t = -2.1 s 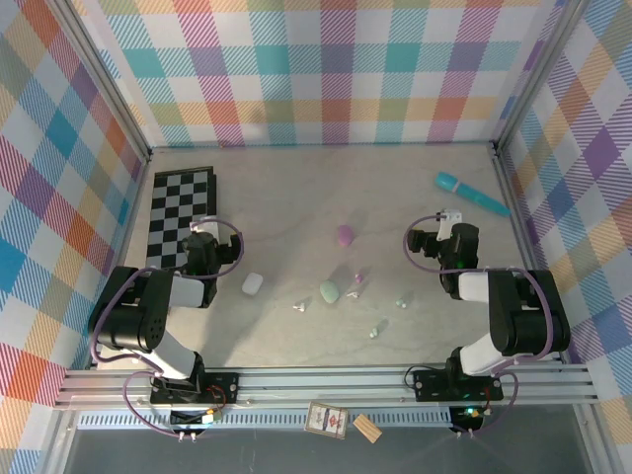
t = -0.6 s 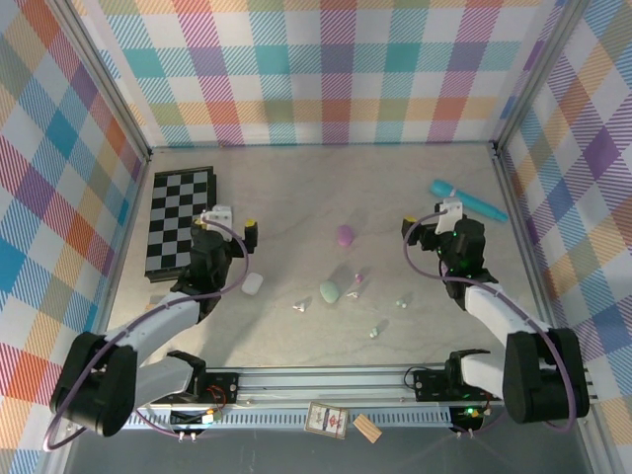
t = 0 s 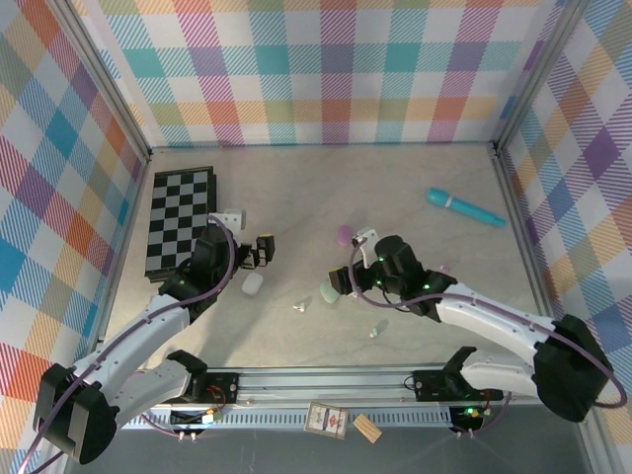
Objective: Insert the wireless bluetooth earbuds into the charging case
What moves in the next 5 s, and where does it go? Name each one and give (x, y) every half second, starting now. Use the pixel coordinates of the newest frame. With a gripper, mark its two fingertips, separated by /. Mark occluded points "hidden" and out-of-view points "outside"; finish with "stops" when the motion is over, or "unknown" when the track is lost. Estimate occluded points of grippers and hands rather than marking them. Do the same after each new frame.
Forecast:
purple charging case: (345, 235) hidden hidden hidden hidden hidden hidden (334, 244) hidden hidden (366, 243)
teal toy microphone: (463, 206) (461, 213) (459, 218) (459, 225) (458, 233) (457, 241) (457, 249) (457, 255) (457, 257) stops
robot's left gripper: (231, 233)/(266, 236) (227, 234)/(263, 237) (227, 235)/(263, 238) (227, 236)/(263, 238) (227, 236)/(263, 238) (234, 238)/(269, 243) (279, 239)/(301, 262) (300, 247)/(314, 273) (297, 241)/(314, 270) stops
robot's right gripper: (333, 271)/(361, 255) (327, 263)/(356, 259) (333, 244)/(354, 241) (335, 241)/(352, 238) (337, 240)/(351, 237) (339, 246)/(349, 241) (332, 253)/(338, 244) (342, 245)/(350, 238) (361, 247)/(371, 247) (361, 244)/(384, 246) (362, 232)/(380, 238)

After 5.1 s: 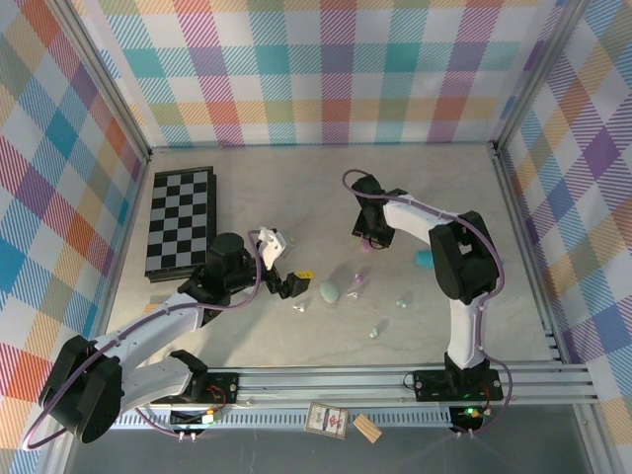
purple charging case: (366, 243) (368, 242) (368, 242) (368, 242) (368, 242) (365, 241) (362, 238) (360, 236) (359, 240) (351, 234) (346, 231)
robot's left gripper: (295, 244)/(313, 273) (297, 245)/(315, 274) (301, 247)/(318, 277) (302, 249)/(319, 279) (303, 248)/(321, 278) (322, 248)/(344, 274) (344, 235)/(364, 256) (353, 233)/(366, 247) (356, 238)/(364, 247) (341, 228)/(347, 238) (345, 232)/(348, 242)
robot's right gripper: (363, 233)/(380, 240) (366, 236)/(377, 241) (365, 234)/(380, 240) (363, 232)/(378, 238) (364, 233)/(375, 237) (363, 229)/(373, 235) (359, 229)/(369, 236) (356, 228)/(365, 236) (355, 224)/(370, 237) (369, 211)/(385, 221) (354, 224)/(359, 234)

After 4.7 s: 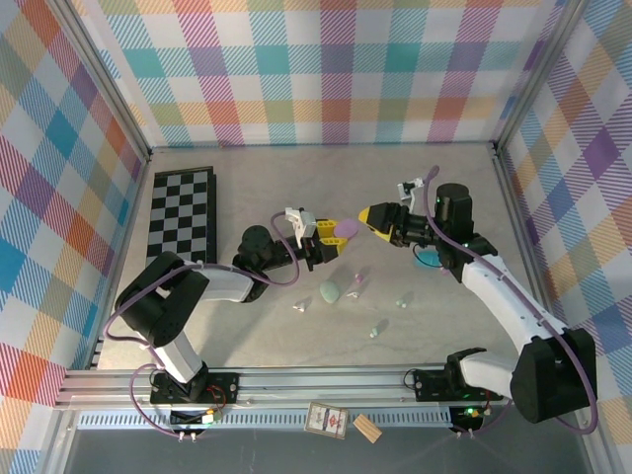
purple charging case: (346, 229) (347, 232) (346, 228) (344, 219) (340, 219) (341, 221) (337, 229) (335, 235) (332, 233) stops
robot's left gripper: (343, 229)/(346, 239) (345, 231)/(347, 242) (342, 221)/(348, 240) (339, 213)/(351, 237) (340, 215)/(348, 231) (341, 218)/(347, 229) (335, 227)/(339, 238) (335, 234)/(337, 245) (333, 235)/(335, 247) (333, 238)/(335, 249) (326, 239)/(328, 250)
robot's right gripper: (361, 216)/(369, 225) (350, 225)/(353, 234) (351, 224)/(352, 228) (350, 214)/(350, 219) (346, 214)/(346, 219) (345, 213)/(345, 222) (347, 204)/(362, 208) (336, 248)/(351, 216) (336, 238)/(356, 207) (339, 223)/(365, 196) (374, 210)/(402, 200)

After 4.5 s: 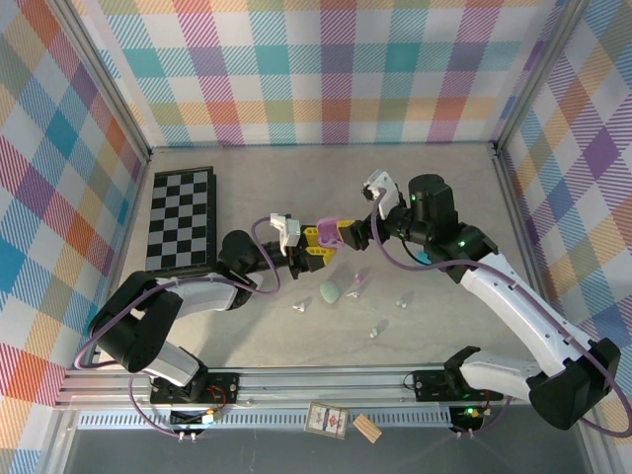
purple charging case: (331, 234) (327, 234) (324, 235) (322, 235) (321, 236) (321, 237) (317, 237) (309, 242) stops
robot's left gripper: (333, 238)/(335, 249) (326, 239)/(328, 250) (324, 238)/(326, 250) (323, 239)/(326, 250) (322, 239)/(324, 251) (322, 240)/(324, 252) (321, 240)/(323, 252) (311, 244)/(314, 257) stops
robot's right gripper: (339, 223)/(364, 196) (375, 210)/(402, 200) (373, 244)/(397, 253) (350, 263)/(373, 269) (337, 263)/(359, 268) (341, 277)/(361, 281) (348, 282)/(370, 280) (345, 277)/(359, 271) (350, 284)/(361, 277) (354, 278)/(361, 274) (353, 259)/(360, 256)

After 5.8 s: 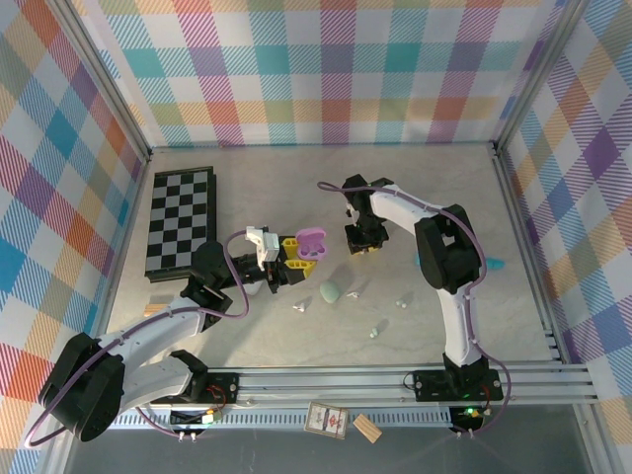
purple charging case: (311, 245) (313, 245) (313, 245) (314, 245) (314, 245) (314, 245) (314, 245) (316, 241) (319, 234) (322, 227) (322, 225)
robot's left gripper: (312, 247)/(315, 260) (313, 248)/(316, 260) (314, 248)/(316, 260) (314, 248)/(317, 260) (315, 248)/(317, 260) (315, 248)/(317, 260) (315, 248)/(317, 260) (317, 246)/(320, 257) (318, 236)/(322, 246) (322, 230)/(327, 239) (322, 227)/(327, 237)
robot's right gripper: (358, 252)/(367, 250) (355, 251)/(368, 249) (359, 250)/(367, 249) (357, 249)/(366, 249) (357, 245)/(362, 244) (357, 246)/(364, 246) (358, 247)/(363, 247) (367, 239)/(373, 239) (370, 233)/(377, 233) (347, 235)/(354, 234) (321, 223)/(328, 222)

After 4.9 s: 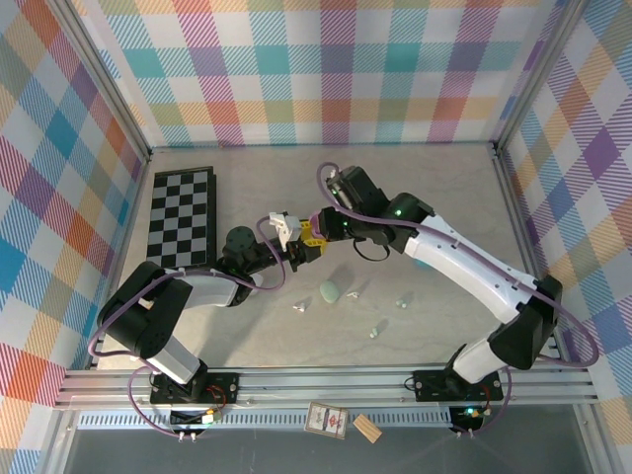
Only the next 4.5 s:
robot's right gripper: (324, 223)/(331, 222) (316, 226)/(322, 225) (310, 227)/(325, 224) (372, 227)/(393, 229) (435, 257)/(447, 269) (446, 263)/(452, 272) (447, 268)/(451, 276) (446, 267)/(451, 274) (446, 267)/(450, 273) (430, 259)/(436, 263)

